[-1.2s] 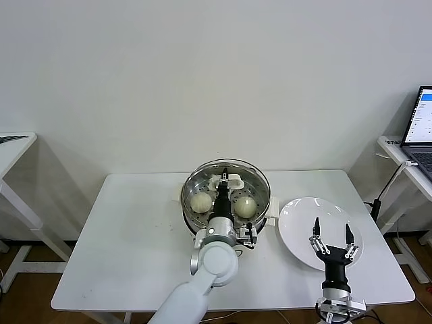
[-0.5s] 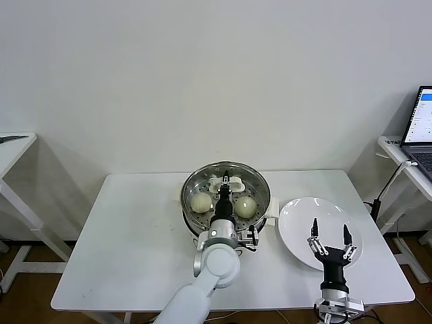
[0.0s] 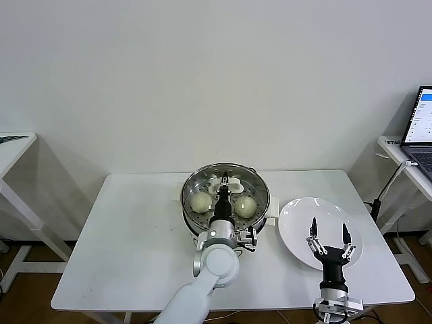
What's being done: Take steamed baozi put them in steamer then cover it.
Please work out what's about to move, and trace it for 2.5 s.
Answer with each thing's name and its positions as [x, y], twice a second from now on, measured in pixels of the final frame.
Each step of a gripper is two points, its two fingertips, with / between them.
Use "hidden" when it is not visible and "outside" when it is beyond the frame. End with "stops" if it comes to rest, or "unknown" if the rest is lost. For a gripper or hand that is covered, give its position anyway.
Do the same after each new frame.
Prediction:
robot's left gripper: [226, 173]/[226, 175] [226, 172]/[226, 178] [222, 177]/[223, 194] [173, 174]/[192, 193] [121, 195]/[153, 205] [109, 206]/[141, 213]
robot's right gripper: [347, 226]/[318, 220] [346, 226]/[317, 220] [346, 226]/[318, 220] [348, 223]/[318, 218] [349, 215]/[318, 211] [348, 214]/[316, 211]

